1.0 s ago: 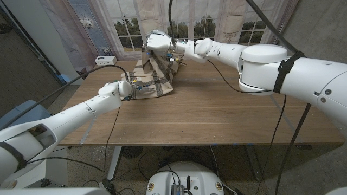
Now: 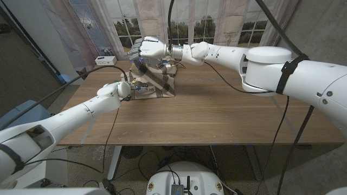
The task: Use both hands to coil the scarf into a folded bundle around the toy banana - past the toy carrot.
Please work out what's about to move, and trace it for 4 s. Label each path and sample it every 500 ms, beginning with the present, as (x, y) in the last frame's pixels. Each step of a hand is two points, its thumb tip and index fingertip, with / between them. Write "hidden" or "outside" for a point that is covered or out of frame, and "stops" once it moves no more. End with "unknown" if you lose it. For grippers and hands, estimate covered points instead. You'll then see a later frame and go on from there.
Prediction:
left robot hand: (155, 89)/(150, 81) (152, 88)/(147, 78) (150, 86)/(144, 75) (148, 80)/(142, 68) (151, 71)/(144, 59) (153, 66)/(147, 53) (155, 64)/(148, 51) stops
right robot hand: (141, 61)/(130, 59) (142, 60)/(129, 56) (142, 59)/(129, 54) (144, 57)/(132, 50) (148, 53)/(136, 46) (153, 50)/(142, 42) (160, 44)/(152, 36) (167, 39)/(162, 30) (173, 36)/(169, 27)

